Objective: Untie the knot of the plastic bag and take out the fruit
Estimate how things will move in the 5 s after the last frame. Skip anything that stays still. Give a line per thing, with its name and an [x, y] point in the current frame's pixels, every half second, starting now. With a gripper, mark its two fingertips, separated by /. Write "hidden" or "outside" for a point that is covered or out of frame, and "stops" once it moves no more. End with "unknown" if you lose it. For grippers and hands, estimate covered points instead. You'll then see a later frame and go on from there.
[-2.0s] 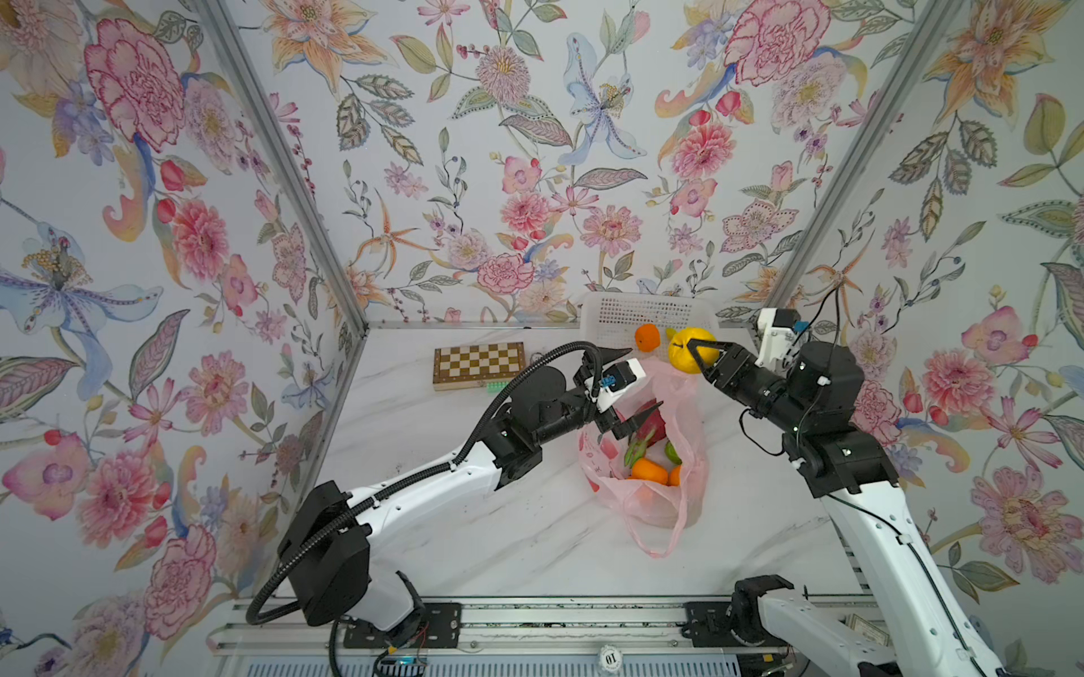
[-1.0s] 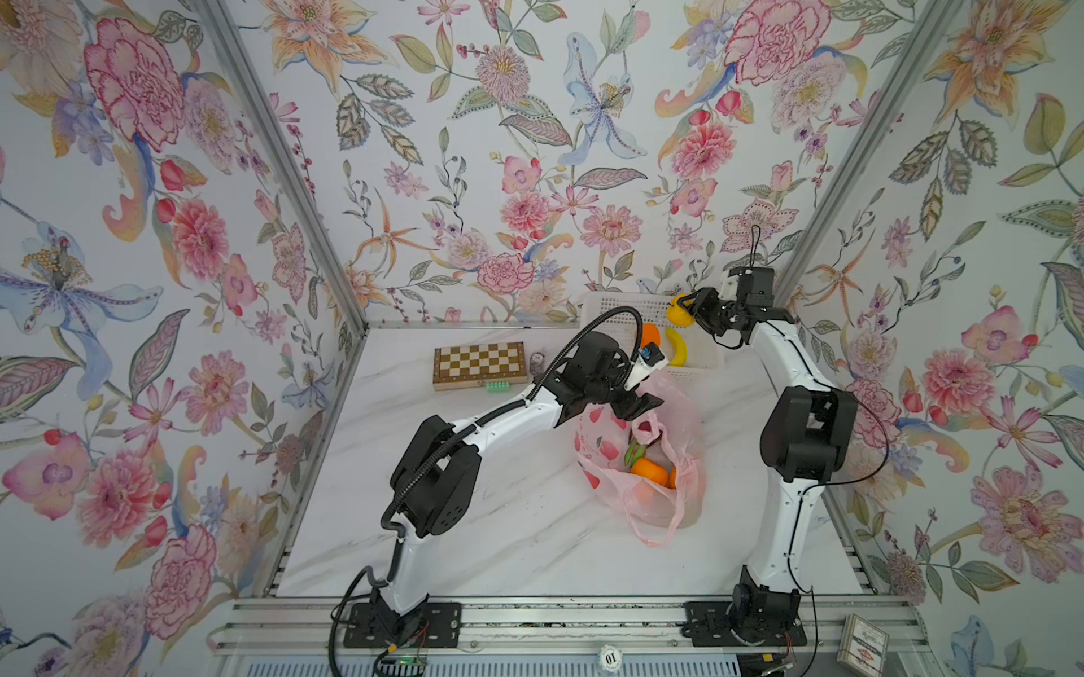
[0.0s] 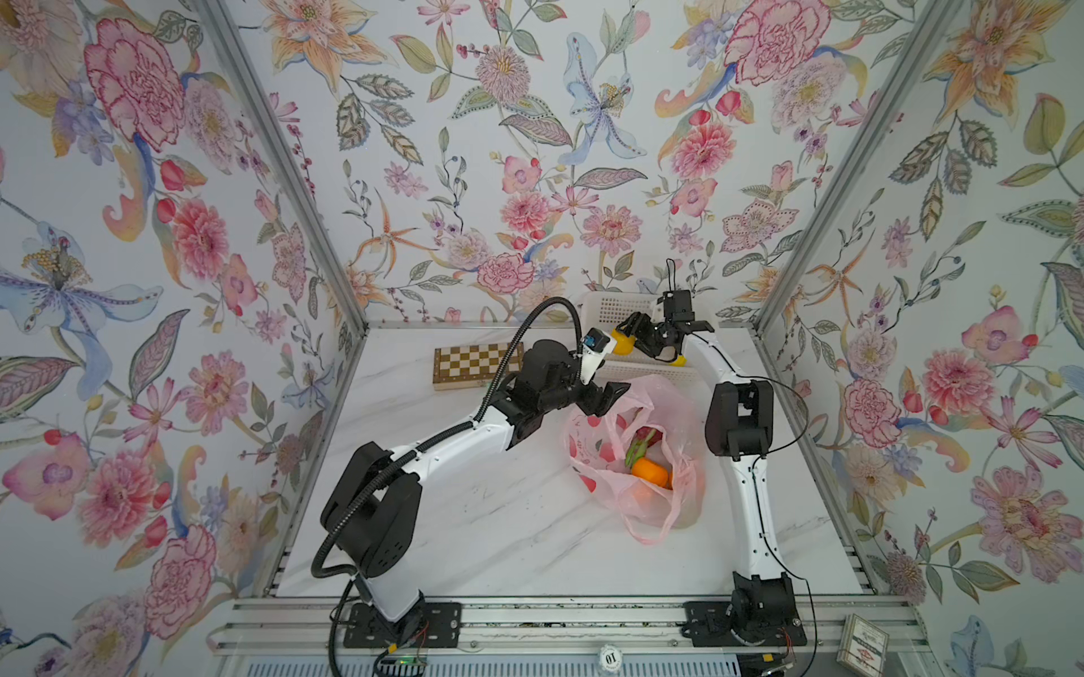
orange: [652, 474] [652, 474] [652, 474] [652, 474] [651, 476] [656, 478] [663, 481] [659, 476] [656, 460] [655, 445] [659, 439]
left gripper: [630, 388]/[610, 372] [641, 408]/[624, 394] [652, 429]/[637, 415] [653, 458]/[643, 442] [647, 487]/[649, 463] [650, 493]/[659, 469] [656, 487]/[668, 469] [656, 483]/[665, 463] [660, 468]/[658, 445] [665, 454]/[653, 429] [667, 449]/[657, 425]
right gripper: [616, 328]/[632, 347] [645, 352]/[658, 372] [674, 376]/[684, 396] [657, 447]/[663, 467] [652, 495]/[657, 511] [666, 497]/[670, 513] [679, 487]/[682, 504] [679, 475]/[685, 493] [674, 452]/[687, 474] [668, 433]/[686, 458] [654, 432]/[672, 454]

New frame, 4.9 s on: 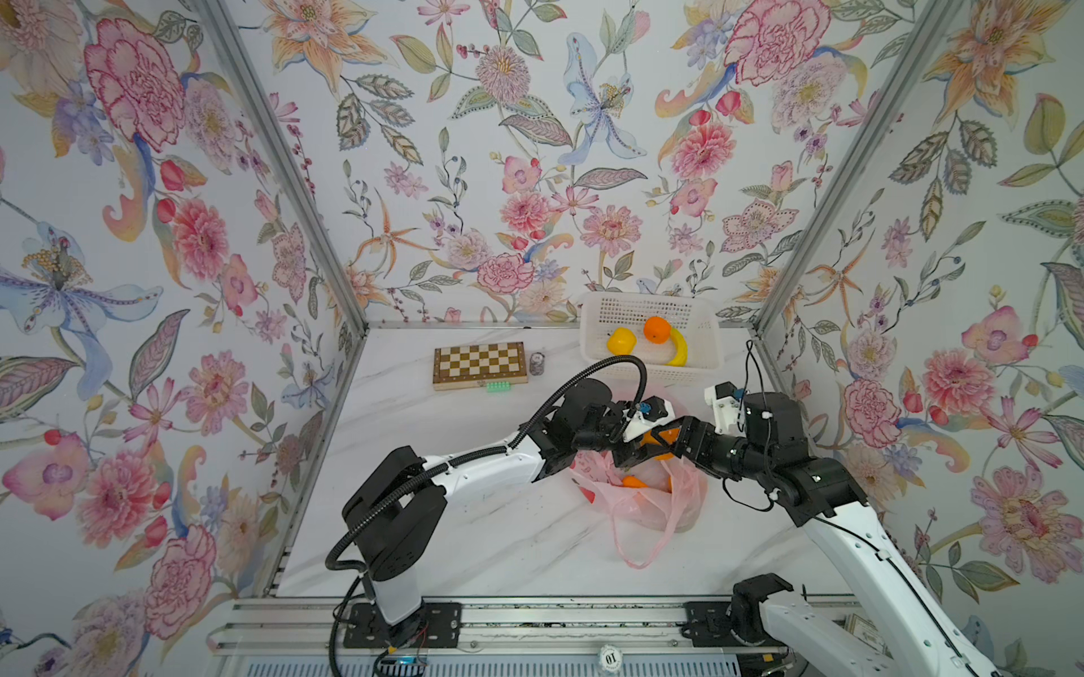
orange: [659, 438] [661, 442] [666, 430] [668, 379] [657, 337] [651, 333] [653, 341] stops
left gripper: [667, 449]/[657, 425] [666, 452]/[657, 428] [668, 451]/[655, 410] [653, 439]/[635, 401] [614, 400]/[589, 379] [593, 383]/[565, 368] [585, 382]/[557, 368] [592, 389]/[564, 377] [622, 416]/[600, 407] [636, 456]/[625, 442] [624, 505]/[631, 479]
right gripper: [654, 432]/[672, 454] [659, 433]/[667, 455] [663, 419]/[671, 443] [662, 371]/[672, 391] [648, 328]/[660, 347] [644, 320]/[657, 339] [647, 322]/[661, 342] [657, 315]/[668, 334] [668, 365]/[675, 387] [657, 468]/[663, 488] [654, 512]/[656, 526]

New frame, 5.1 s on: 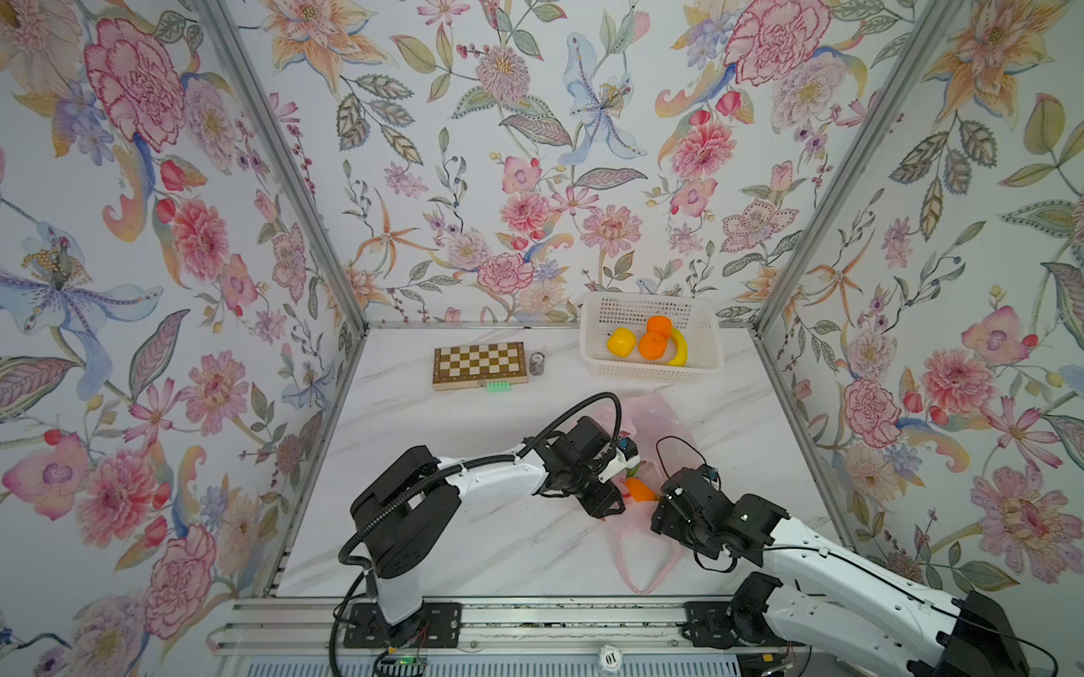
orange: [642, 489] [644, 498] [649, 499] [650, 498] [652, 490] [656, 476] [656, 467] [654, 462] [657, 413] [633, 343] [606, 335]
left gripper: [622, 511]/[632, 484] [644, 487]/[640, 469] [649, 496]/[654, 477] [647, 504]/[656, 483] [652, 501]/[655, 477] [660, 489]/[654, 463] [661, 481]/[653, 454] [661, 478]/[651, 448] [635, 446]/[615, 408] [591, 402]/[563, 375] [566, 388]/[536, 374]
right gripper: [654, 516]/[655, 530] [661, 530]/[661, 545] [662, 530]/[662, 545] [662, 530]/[662, 545] [667, 506]/[670, 524] [675, 468]/[685, 494] [660, 454]/[668, 480] [650, 450]/[657, 474] [649, 403]/[659, 423] [624, 336]/[636, 353] [598, 325]/[610, 342]

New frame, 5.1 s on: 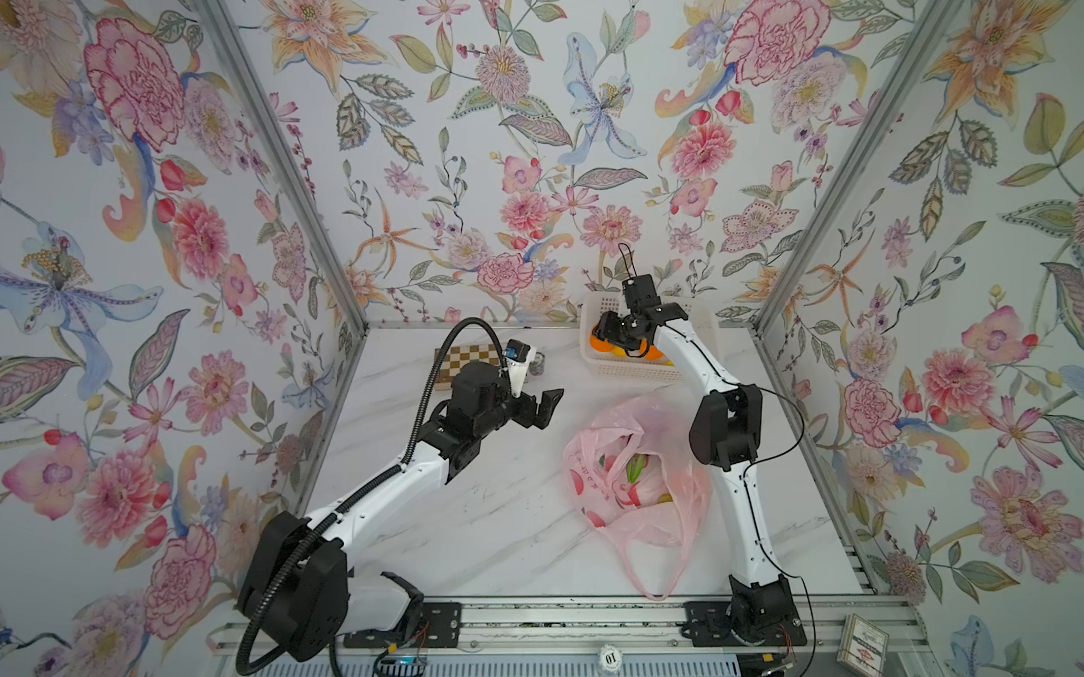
left gripper: [564, 389]/[534, 376] [561, 391]/[532, 377] [562, 391]/[534, 377] [587, 411]/[559, 400] [618, 442]/[595, 432] [637, 469]/[619, 455] [650, 491]/[636, 472] [658, 502]/[647, 481] [660, 495]/[648, 478] [662, 489]/[649, 476] [661, 475]/[651, 461]
right gripper: [594, 330]/[606, 347] [594, 345]/[606, 357] [596, 335]/[610, 347] [621, 325]/[624, 343] [663, 411]/[662, 435] [669, 473]/[668, 496] [674, 501]/[674, 518] [679, 514]/[679, 527] [683, 505]/[684, 518] [688, 496]/[689, 508] [677, 477]/[680, 488]

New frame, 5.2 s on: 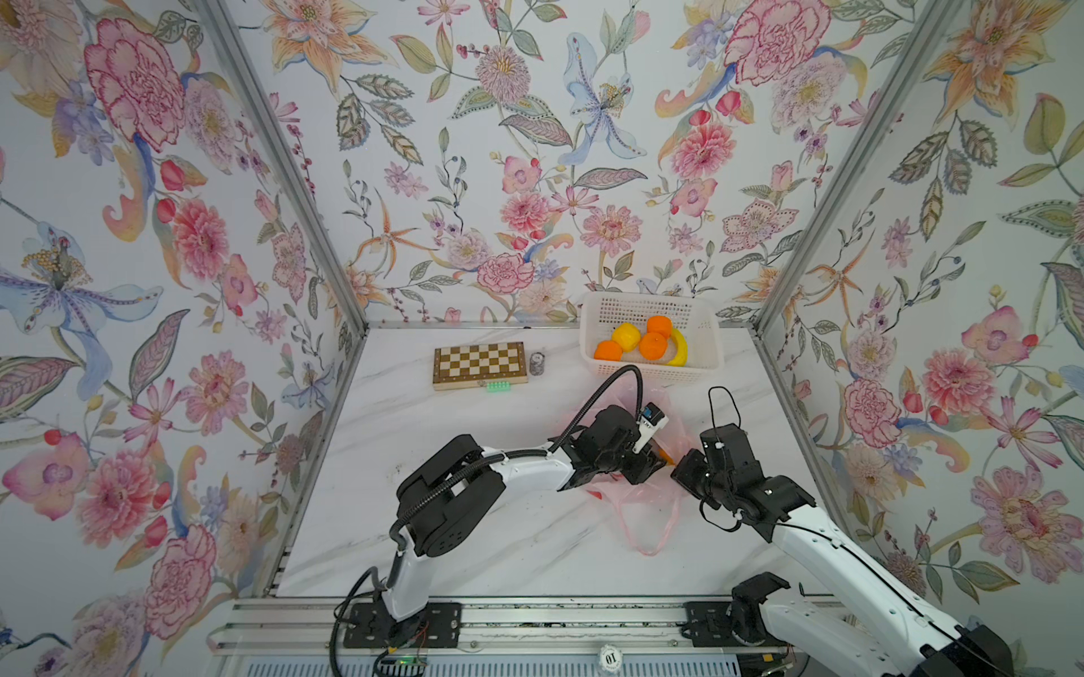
green fruit: hidden hidden hidden [646, 466] [640, 456] [639, 445] [640, 440] [651, 418] [677, 366] [688, 340] [683, 344]
left gripper: [661, 469]/[652, 454] [670, 477]/[662, 459] [669, 482]/[666, 462] [660, 484]/[656, 460] [656, 470]/[645, 446] [655, 456]/[641, 433] [655, 452]/[641, 429] [651, 434]/[635, 409] [650, 391]/[622, 366] [647, 359]/[615, 337] [643, 342]/[616, 324]
right gripper: [672, 469]/[676, 479] [672, 477]/[675, 487] [674, 481]/[677, 491] [673, 481]/[677, 492] [673, 467]/[679, 483] [663, 438]/[674, 462] [645, 425]/[657, 451] [646, 410]/[657, 432] [666, 364]/[678, 382] [675, 338]/[689, 354] [672, 334]/[688, 353]

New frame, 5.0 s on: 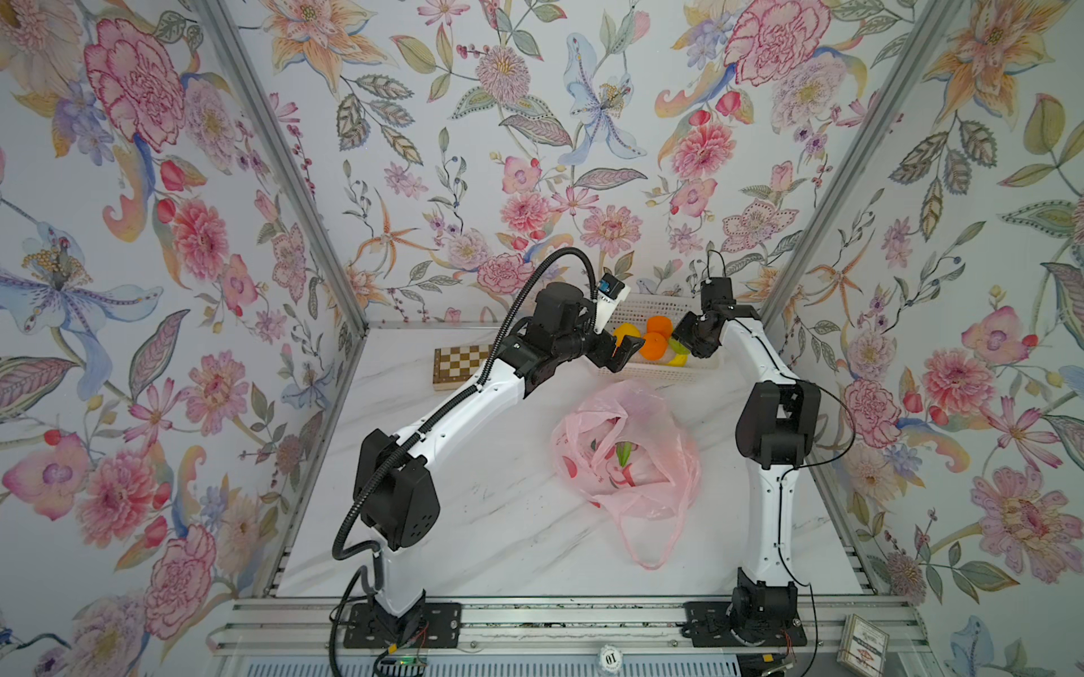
green fruit: [683, 344] [683, 355] [663, 357] [647, 356] stops
small orange-red fruit: hidden hidden hidden hidden hidden [681, 467] [673, 461] [662, 453] [661, 453] [661, 452] hidden
left gripper: [644, 342]/[616, 323] [640, 349]/[615, 330] [645, 365]/[621, 346] [658, 409]/[637, 394] [667, 433]/[648, 422] [679, 447]/[662, 438] [676, 460]/[666, 447] [663, 468]/[662, 448] [666, 466]/[662, 446] [671, 462]/[664, 443] [679, 454]/[672, 437]
right gripper: [672, 333]/[688, 352] [669, 338]/[694, 362] [699, 304]/[715, 319] [685, 376]/[689, 395] [676, 428]/[675, 452] [688, 453]/[686, 470] [689, 457]/[689, 467] [679, 451]/[681, 460] stops

